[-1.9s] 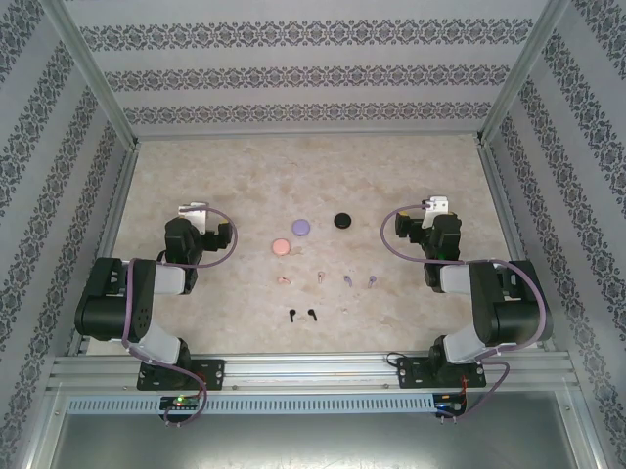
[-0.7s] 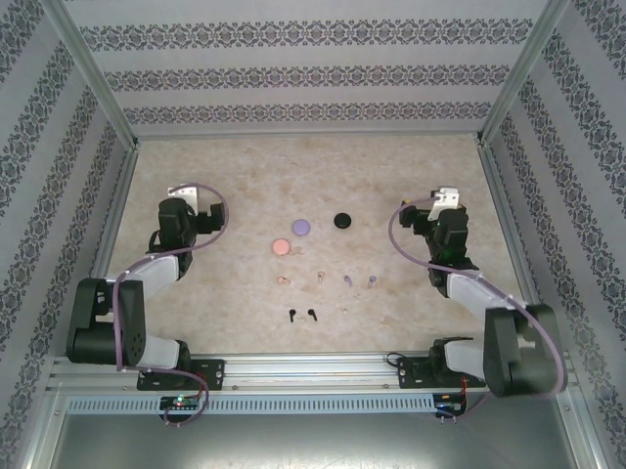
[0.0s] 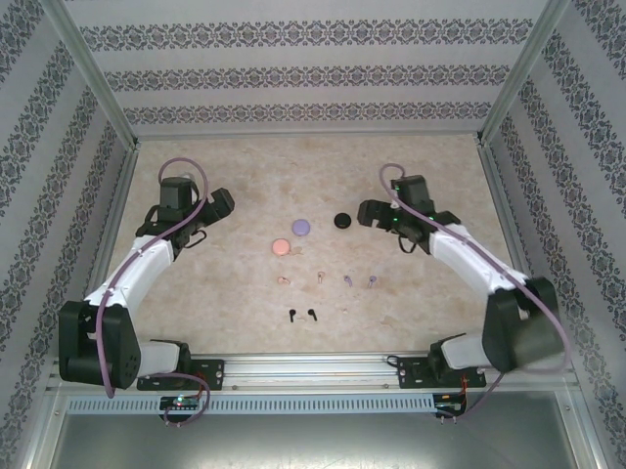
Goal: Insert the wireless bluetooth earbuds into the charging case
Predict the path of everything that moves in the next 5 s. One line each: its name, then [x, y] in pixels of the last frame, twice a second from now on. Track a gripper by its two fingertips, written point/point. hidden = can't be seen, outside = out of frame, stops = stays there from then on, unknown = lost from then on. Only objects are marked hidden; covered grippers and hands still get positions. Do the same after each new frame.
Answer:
black round charging case: [342, 221] [342, 221] [342, 221] [342, 221] [342, 221] [342, 221] [341, 219] [337, 208] [333, 197] stops
robot's left gripper: [198, 214]/[227, 200] [214, 219]/[242, 205] [219, 219]/[248, 205] [222, 219]/[250, 205] [222, 219]/[250, 205] [224, 219]/[253, 206] [236, 219]/[262, 205] [284, 214]/[307, 210] [308, 208]/[324, 205] [319, 199]/[331, 197] [324, 201]/[333, 199]
robot's right gripper: [365, 213]/[397, 219] [340, 216]/[366, 222] [334, 210]/[359, 216] [332, 213]/[356, 218] [334, 216]/[354, 221] [335, 220]/[353, 223] [335, 220]/[349, 224] [332, 193]/[342, 205] [330, 189]/[337, 202] stops

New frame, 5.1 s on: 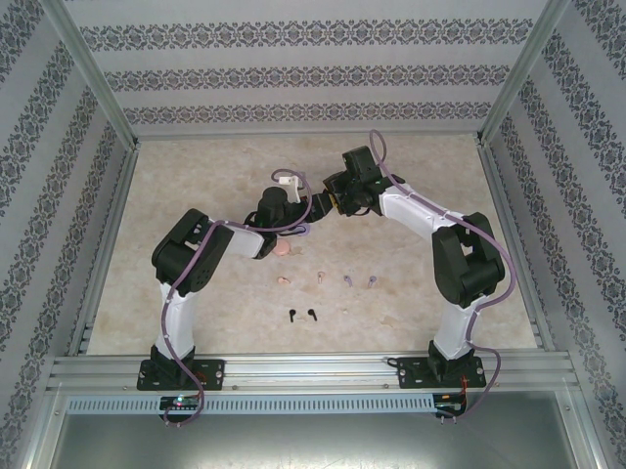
robot's right gripper: [328, 188]/[335, 201] [328, 186]/[335, 199] [345, 167]/[356, 191] [360, 192]/[376, 203] [335, 202]/[349, 205] [341, 201]/[351, 204] [349, 202]/[359, 206] [342, 200]/[350, 203] [339, 203]/[347, 206] [338, 201]/[343, 203] [336, 202]/[338, 203]

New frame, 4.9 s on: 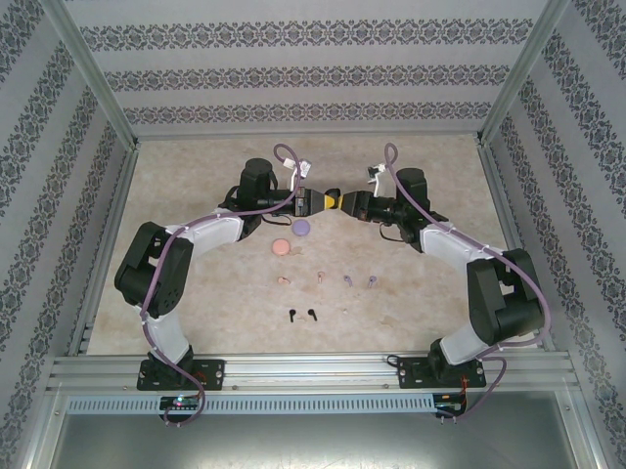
black round charging case: [334, 197] [335, 196] [339, 201] [340, 209] [334, 216] [329, 214] [326, 212] [314, 207] [295, 194] [268, 202] [243, 194]
robot's left gripper: [332, 202]/[333, 203] [331, 202]/[335, 202] [321, 183]/[334, 190] [317, 192]/[328, 201] [319, 209]/[327, 215] [323, 214]/[329, 218] [326, 217]/[329, 219] [323, 216]/[324, 217] [296, 201]/[298, 202] [271, 207]/[274, 209] [234, 193]/[239, 193]
robot's right gripper: [336, 202]/[339, 203] [338, 202]/[338, 202] [343, 201]/[344, 201] [348, 210]/[349, 210] [341, 216]/[341, 216] [335, 212]/[336, 212] [334, 212]/[335, 212] [334, 209]/[354, 199] [353, 209]/[384, 207] [319, 247]/[347, 246] [292, 283]/[311, 282]

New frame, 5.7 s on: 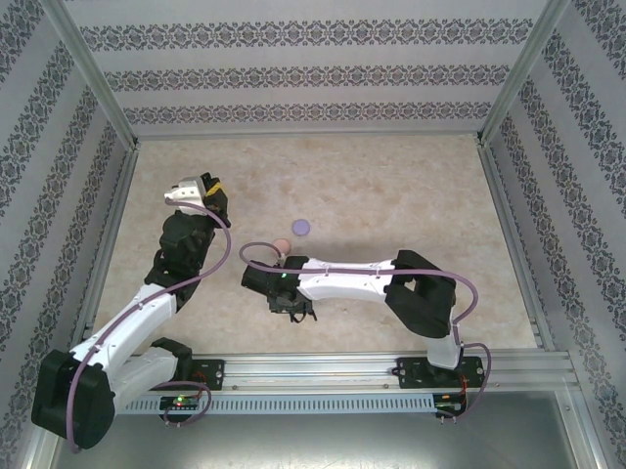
black round charging case: [208, 183] [206, 183] [203, 183] [203, 183] [203, 183] [220, 187] [254, 195] [291, 200] [315, 191] [325, 183] [327, 184]
robot's left gripper: [212, 186]/[217, 185] [207, 187]/[212, 187] [207, 186]/[212, 186] [207, 186]/[212, 185] [209, 186]/[213, 186] [218, 189]/[223, 189] [258, 197]/[262, 199] [292, 204]/[295, 207] [316, 195]/[319, 199] [327, 187]/[330, 191] [330, 190]/[332, 194]
robot's right gripper: [283, 303]/[297, 303] [288, 308]/[300, 309] [289, 310]/[299, 310] [289, 310]/[297, 310] [291, 308]/[297, 309] [306, 267]/[312, 268] [343, 219]/[349, 220] [352, 193]/[358, 194] [352, 169]/[358, 171] [344, 165]/[350, 166] [331, 173]/[336, 173]

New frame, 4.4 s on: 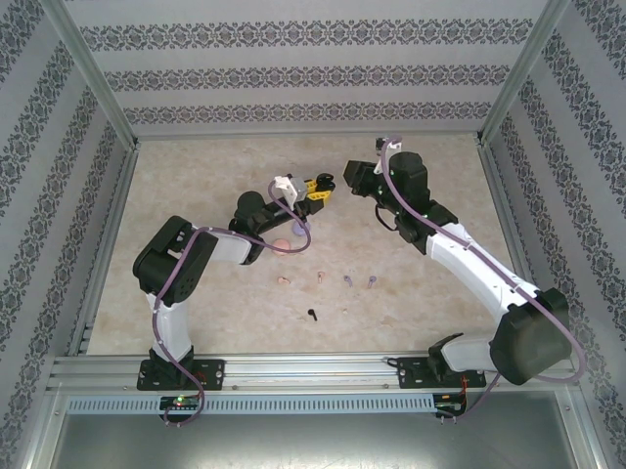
robot's right gripper: [347, 165]/[353, 166] [333, 171]/[338, 171] [333, 173]/[338, 172] [332, 172]/[338, 172] [331, 173]/[336, 173] [329, 175]/[334, 174] [331, 177]/[336, 177] [332, 182]/[337, 181] [320, 181]/[339, 180] [361, 164]/[376, 168] [348, 178]/[349, 178]

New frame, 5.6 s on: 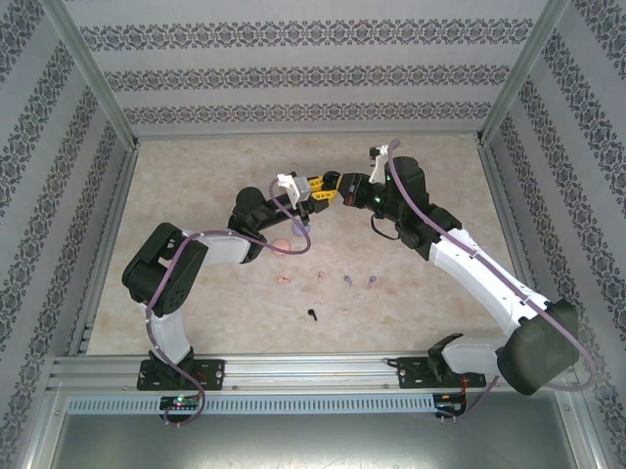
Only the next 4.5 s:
robot's right gripper: [339, 181]/[340, 181] [333, 179]/[333, 179] [356, 170]/[357, 170] [334, 190]/[348, 188] [340, 192]/[350, 187] [333, 196]/[344, 191] [328, 193]/[339, 188] [327, 187]/[338, 182] [325, 187]/[335, 182] [326, 186]/[331, 183]

